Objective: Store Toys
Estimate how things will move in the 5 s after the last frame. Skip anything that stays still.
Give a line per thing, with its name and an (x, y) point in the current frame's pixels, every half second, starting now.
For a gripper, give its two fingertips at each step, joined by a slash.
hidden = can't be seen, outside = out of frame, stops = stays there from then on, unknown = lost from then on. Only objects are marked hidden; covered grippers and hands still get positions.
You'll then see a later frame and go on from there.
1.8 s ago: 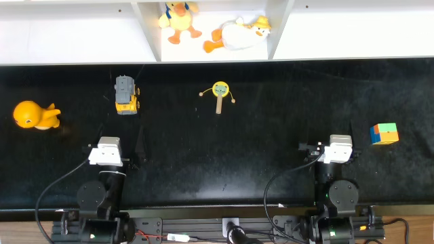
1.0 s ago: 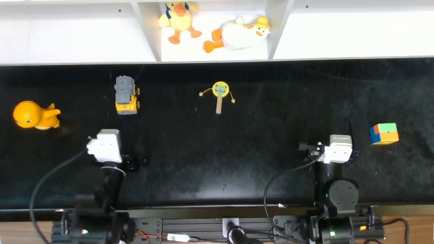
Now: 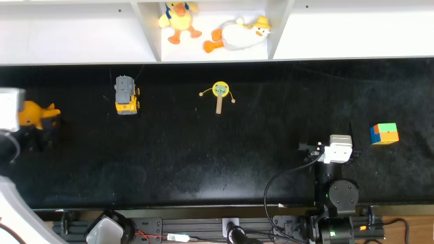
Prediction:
orange dinosaur toy: (36, 116) (36, 116) (36, 116) (36, 116) (36, 99) (35, 83) (38, 69) (41, 56) (44, 46) stops
robot's left gripper: (12, 120)/(54, 119) (4, 126)/(44, 123) (1, 126)/(37, 122) (14, 116)/(42, 115) (24, 119)/(27, 118) (22, 90)/(26, 89) (30, 67)/(33, 66) (32, 48)/(35, 47) (32, 44)/(35, 43) (31, 42)/(37, 40) (21, 43)/(51, 35)

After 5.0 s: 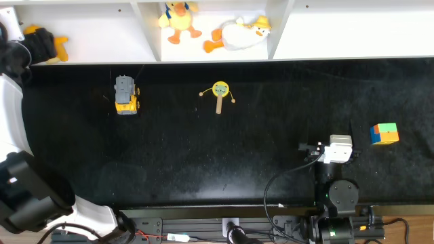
orange dinosaur toy: (44, 44) (43, 53) (43, 52) (44, 50) (44, 48) stops
robot's left gripper: (21, 43)/(51, 35) (19, 44)/(53, 34) (15, 38)/(50, 28) (16, 34)/(50, 25) (14, 28)/(47, 18) (6, 17)/(41, 8) (11, 24)/(46, 15) (17, 39)/(51, 28) (26, 62)/(61, 52) (96, 101)/(128, 97) (108, 102)/(137, 98)

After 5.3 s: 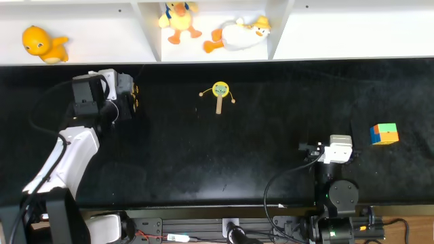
gray and yellow toy truck: (125, 94) (121, 94) (121, 83) (118, 45) (119, 42) (121, 39) stops
robot's left gripper: (115, 102)/(131, 99) (110, 102)/(126, 100) (104, 88)/(119, 86) (102, 48)/(117, 46) (103, 47)/(135, 43) (90, 109)/(125, 105) (107, 124)/(143, 129) (112, 123)/(149, 130) (109, 124)/(146, 129) stops
robot's right gripper: (309, 120)/(349, 122) (309, 120)/(349, 122) (309, 121)/(349, 122) (309, 120)/(349, 122) (309, 120)/(349, 122) (309, 121)/(349, 122) (309, 121)/(349, 122) (309, 121)/(349, 122) (309, 121)/(349, 122) (313, 121)/(353, 123) (297, 134)/(333, 134)

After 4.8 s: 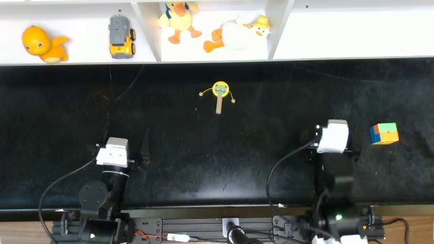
yellow rattle drum: (220, 94) (220, 94) hidden (220, 94) (220, 94) hidden hidden hidden (296, 31) stops
robot's right gripper: (310, 126)/(348, 128) (253, 118)/(287, 116) (203, 107)/(234, 106) (205, 104)/(227, 105) (219, 105)/(223, 105) (240, 122)/(244, 122) (310, 112)/(314, 113) (316, 58)/(320, 58) (292, 41)/(299, 40) (288, 68)/(310, 64) (298, 138)/(335, 132)

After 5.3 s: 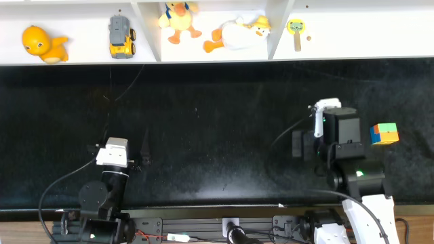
multicolored puzzle cube: (384, 134) (384, 134) (384, 134) (384, 125) (383, 111) (383, 96) (384, 69) (383, 43) (372, 39) stops
robot's right gripper: (299, 137)/(337, 131) (357, 130)/(397, 132) (380, 137)/(418, 138) (375, 135)/(402, 136) (376, 131)/(392, 131) (374, 102)/(391, 103) (386, 56)/(405, 56) (379, 38)/(397, 37) (363, 39)/(399, 38) (356, 82)/(396, 87) (298, 119)/(335, 117)

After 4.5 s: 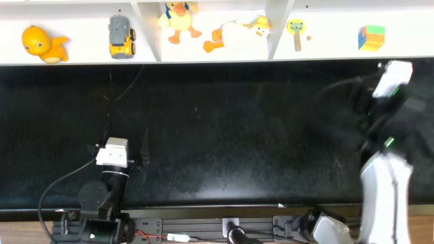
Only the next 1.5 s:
robot's right gripper: (356, 82)/(396, 87) (298, 119)/(335, 117) (303, 121)/(342, 120) (305, 122)/(344, 121)

